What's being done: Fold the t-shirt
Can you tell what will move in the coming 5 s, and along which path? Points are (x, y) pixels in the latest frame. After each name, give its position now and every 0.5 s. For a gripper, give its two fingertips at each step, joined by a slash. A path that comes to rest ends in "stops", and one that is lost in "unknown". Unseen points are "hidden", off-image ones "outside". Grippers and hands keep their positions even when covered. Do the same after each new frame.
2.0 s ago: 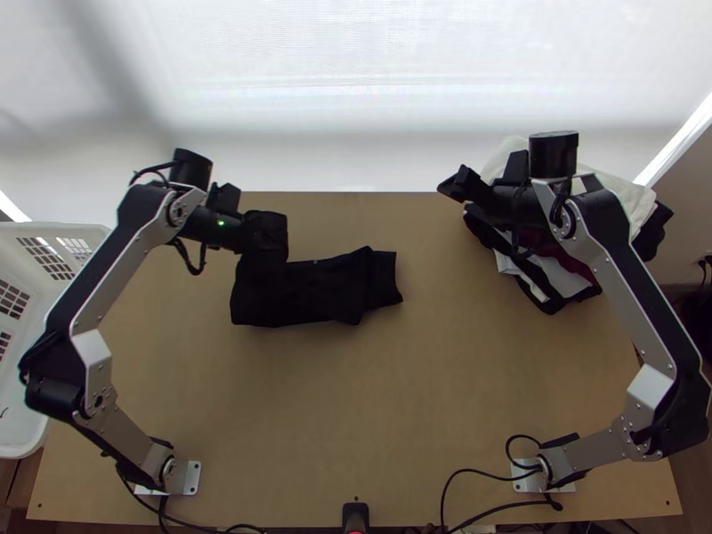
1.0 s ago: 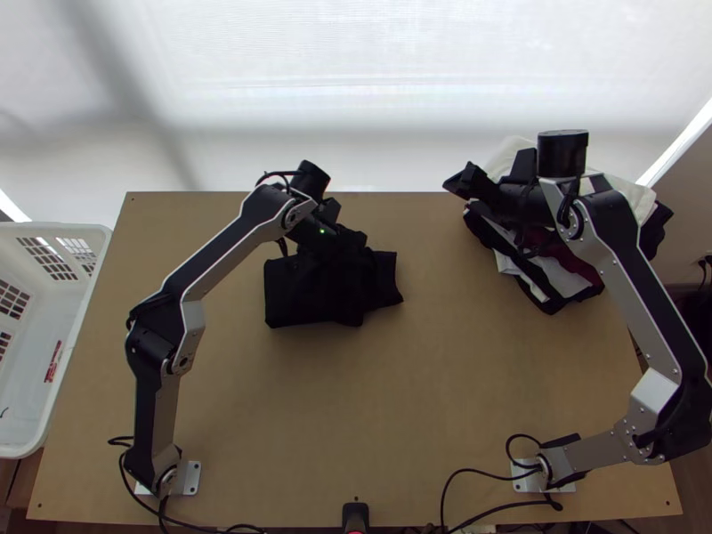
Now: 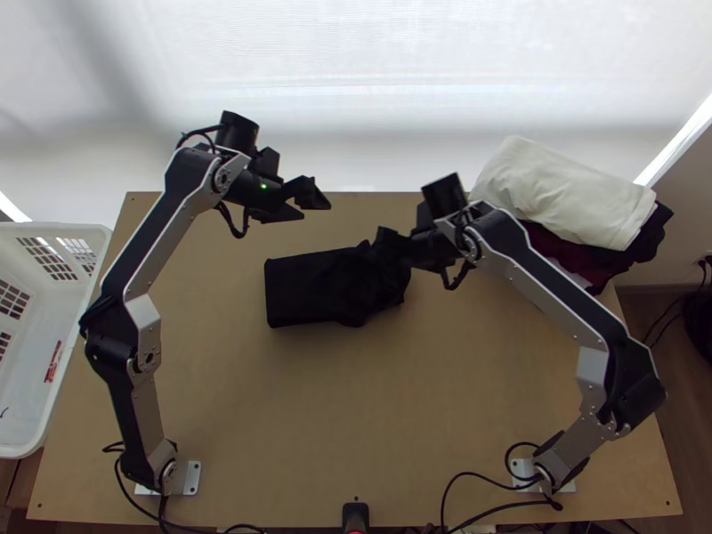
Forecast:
black t-shirt: (336, 286) (338, 285) (341, 284) (341, 284) (340, 285) (340, 285) (340, 285) (335, 286) (325, 288) (354, 254) (409, 196)
robot's left gripper: (318, 211)/(318, 211) (275, 196)/(275, 196) (251, 192)/(251, 192) (253, 198)/(253, 198) (252, 198)/(252, 198) (241, 194)/(241, 194) stops
robot's right gripper: (382, 254)/(382, 254) (349, 256)/(349, 256) (378, 245)/(378, 245) (424, 250)/(424, 250) (395, 265)/(395, 265) (409, 266)/(409, 266) (397, 271)/(397, 271) (402, 271)/(402, 271) (361, 280)/(361, 280) (357, 267)/(357, 267) (382, 172)/(382, 172)

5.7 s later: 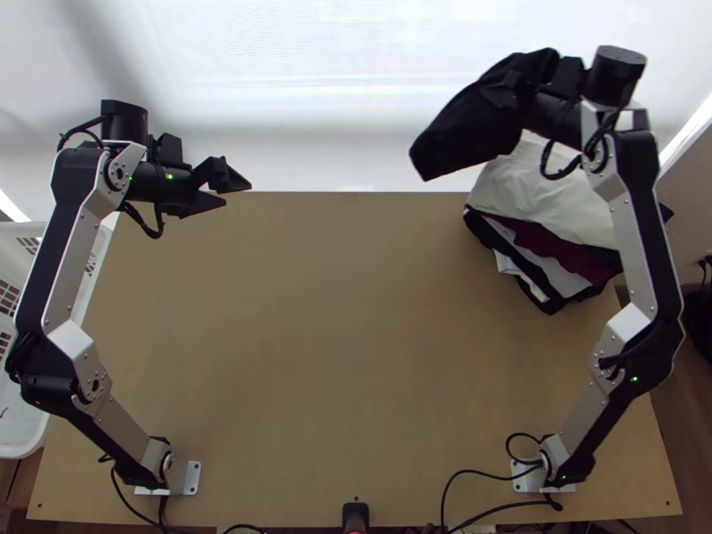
black t-shirt: (485, 115) (519, 126) (553, 138) (586, 149) (595, 171) (598, 182) (597, 184) (593, 187) (587, 193) stops
robot's left gripper: (239, 193)/(239, 193) (240, 193)/(240, 193) (240, 191)/(240, 191) (240, 190)/(240, 190) (240, 190)/(240, 190) (240, 190)/(240, 190) (236, 188)/(236, 188) (227, 185)/(227, 185) (228, 185)/(228, 185) (228, 185)/(228, 185) (214, 183)/(214, 183)
robot's right gripper: (483, 83)/(483, 83) (553, 65)/(553, 65) (575, 104)/(575, 104) (611, 129)/(611, 129) (645, 152)/(645, 152) (710, 163)/(710, 163) outside (633, 154)/(633, 154) (635, 173)/(635, 173) (650, 93)/(650, 93) (586, 141)/(586, 141)

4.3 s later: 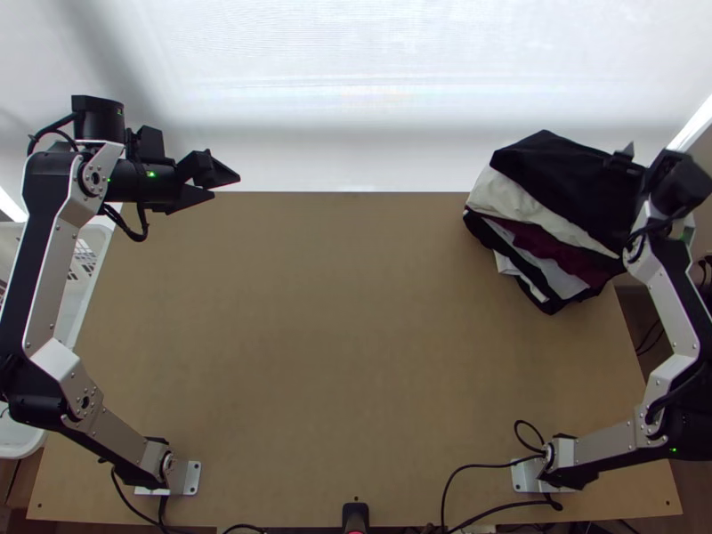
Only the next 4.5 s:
robot's left gripper: (228, 185)/(228, 185) (219, 183)/(219, 183) (212, 182)/(212, 182) (138, 147)/(138, 147) (7, 137)/(7, 137) (56, 249)/(56, 249) (105, 309)/(105, 309) (134, 326)/(134, 326) (141, 321)/(141, 321) (141, 321)/(141, 321)
robot's right gripper: (656, 136)/(656, 136) (597, 119)/(597, 119) (596, 138)/(596, 138) outside outside (586, 229)/(586, 229) (550, 298)/(550, 298) (531, 319)/(531, 319) stops

